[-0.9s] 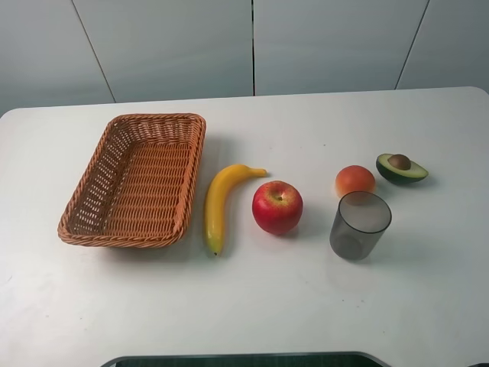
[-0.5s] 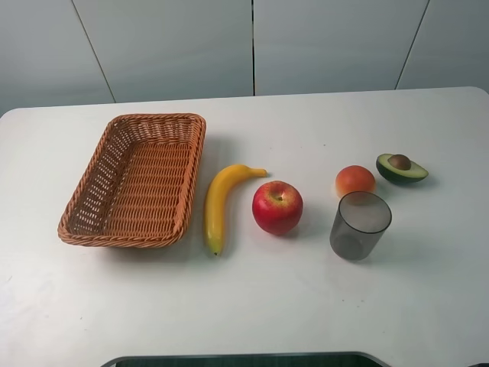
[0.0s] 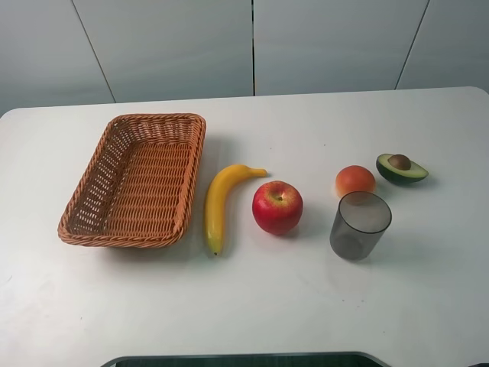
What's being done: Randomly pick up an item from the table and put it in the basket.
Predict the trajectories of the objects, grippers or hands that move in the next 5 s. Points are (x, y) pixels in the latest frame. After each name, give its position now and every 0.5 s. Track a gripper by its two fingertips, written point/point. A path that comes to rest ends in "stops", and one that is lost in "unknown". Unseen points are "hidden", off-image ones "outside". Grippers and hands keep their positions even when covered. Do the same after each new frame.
red apple: (277, 207) (277, 207) (277, 207) (277, 207) (277, 207) (277, 207) (277, 207) (277, 207) (278, 207) (278, 201) (261, 164)
black robot gripper: outside outside outside outside outside (295, 195)/(311, 166) (267, 212)/(283, 178) (265, 226)/(283, 189) (267, 231)/(284, 193) (268, 223)/(283, 189) (248, 187)/(266, 154)

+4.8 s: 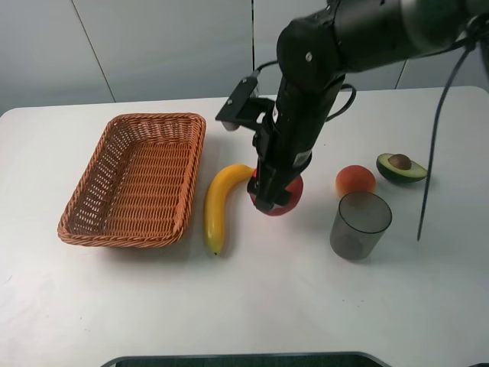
red apple: (277, 189) (227, 116) (195, 135) (167, 151) (167, 156) (144, 172) (141, 181) (152, 183) (163, 185) stops
black robot gripper: (265, 211)/(282, 177) (212, 139)/(232, 109) (179, 163)/(200, 131) (150, 185)/(171, 151) (148, 190)/(171, 151) (147, 183)/(169, 148) (216, 163)/(236, 133) (339, 132)/(358, 108) (463, 102)/(480, 83) outside outside

